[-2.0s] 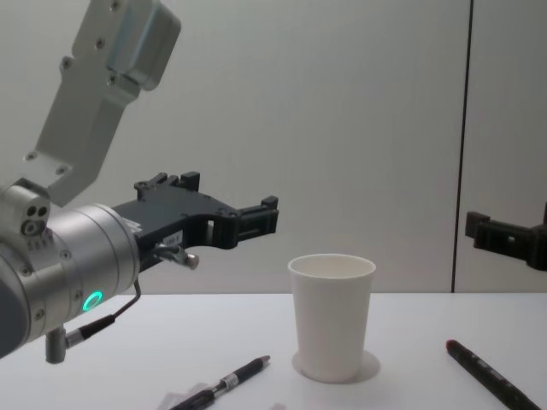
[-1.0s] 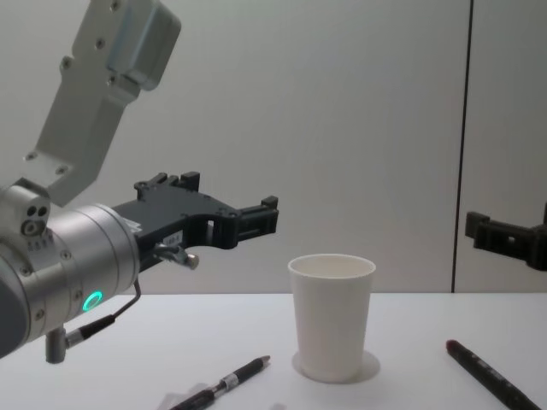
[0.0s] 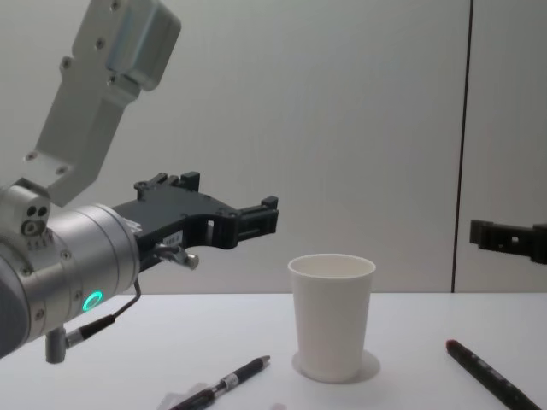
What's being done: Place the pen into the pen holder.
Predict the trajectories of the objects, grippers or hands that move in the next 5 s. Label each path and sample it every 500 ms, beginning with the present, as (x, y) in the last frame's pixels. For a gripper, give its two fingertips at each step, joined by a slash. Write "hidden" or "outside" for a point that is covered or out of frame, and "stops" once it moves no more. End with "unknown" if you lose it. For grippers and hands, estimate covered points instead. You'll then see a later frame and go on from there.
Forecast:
right gripper: (477, 231)/(545, 225) (479, 243)/(545, 242) (470, 268)/(544, 267) (459, 293)/(534, 292) (461, 310)/(533, 308) (474, 314)/(539, 313) (487, 318)/(545, 318) (479, 327)/(544, 328) (466, 337)/(537, 338) (453, 340)/(523, 343) (442, 347)/(512, 347)

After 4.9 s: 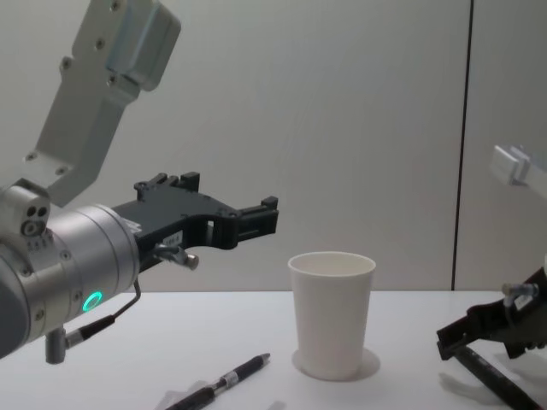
black marker with red ends: (495, 382) (495, 382) (495, 382) (495, 382) (497, 381) (497, 369) (494, 334) (492, 293) (480, 254) (449, 226) (403, 215)
right gripper: (444, 346)/(514, 346) (437, 351)/(506, 349) (436, 356)/(502, 353) (449, 358)/(493, 356) (465, 360)/(488, 358) (473, 349)/(484, 347) (470, 313)/(481, 310) (468, 272)/(478, 268) (459, 234)/(471, 230) (431, 207)/(446, 202) (386, 196)/(402, 190)

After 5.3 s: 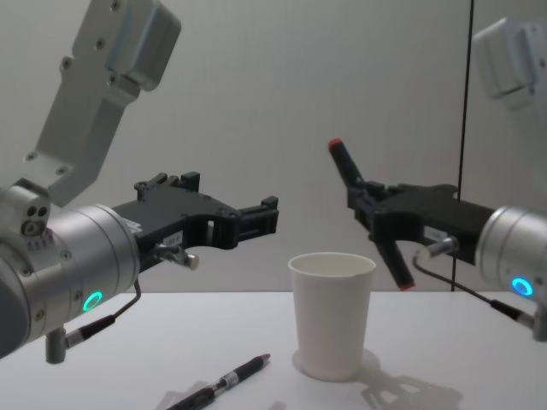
black marker with red ends: (371, 214) (345, 201) (338, 182) (335, 175) (333, 178) (329, 182) (324, 189) (322, 197) (330, 206) (338, 210) (324, 255)
right gripper: (356, 196)/(371, 190) (330, 183)/(346, 176) (324, 165)/(340, 158) (321, 159)/(338, 151) (320, 161)/(338, 154) (316, 167)/(334, 159) (312, 173)/(330, 165) (310, 182)/(328, 174) (318, 191)/(336, 183) (325, 195)/(344, 187) (315, 199)/(353, 184)

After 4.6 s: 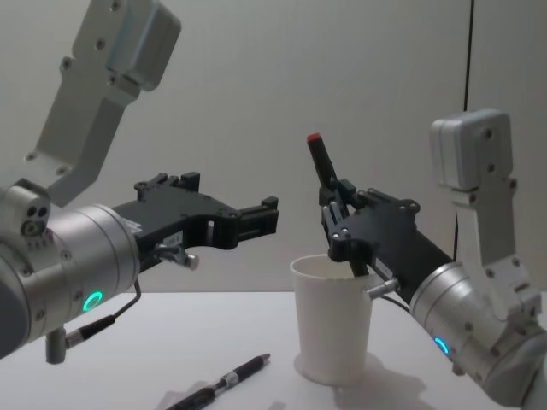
black marker with red ends: (339, 210) (321, 266) (315, 296) stops
right gripper: (327, 196)/(345, 187) (312, 200)/(356, 184) (298, 204)/(367, 179) (303, 200)/(374, 173) (335, 196)/(408, 170) (381, 196)/(456, 172) (437, 203)/(513, 181) (479, 214)/(545, 193) (505, 222)/(545, 204) (509, 223)/(545, 206) (512, 224)/(545, 206)

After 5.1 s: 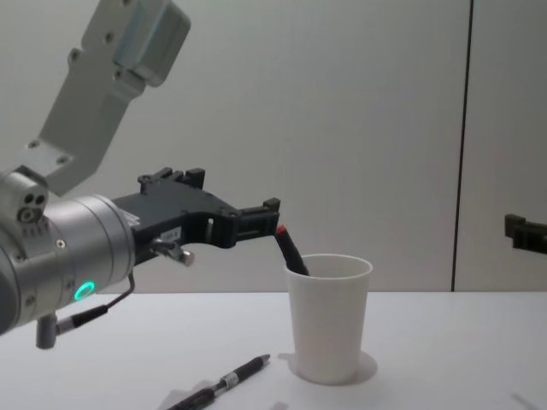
left gripper: (197, 177)/(273, 207) (191, 176)/(262, 211) (180, 195)/(246, 228) (187, 215)/(250, 246) (193, 235)/(254, 264) (193, 257)/(251, 284) (190, 281)/(243, 306) (196, 306)/(248, 332) (202, 330)/(253, 358) (207, 348)/(257, 377) (208, 354)/(257, 382)

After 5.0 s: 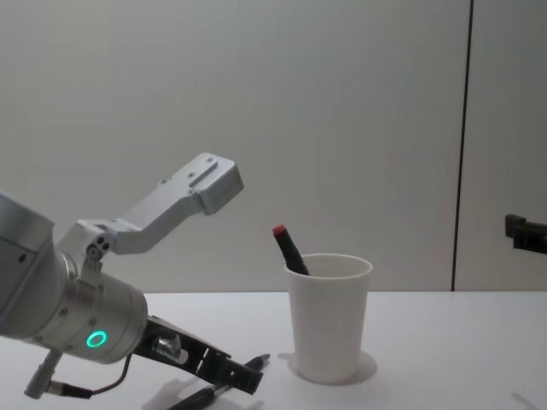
black ballpoint pen: (215, 390) (215, 390) (215, 390) (215, 390) (215, 390) (215, 390) (215, 391) (215, 390) (210, 371) (198, 323) (185, 275)
left gripper: (208, 354)/(257, 382) (203, 358)/(251, 386) (193, 355)/(244, 383) (193, 360)/(244, 388) (197, 366)/(247, 395) (204, 374)/(241, 395) (211, 381)/(230, 392) (213, 383)/(221, 389) (209, 363)/(219, 369) (194, 316)/(205, 322) (180, 269)/(190, 275)

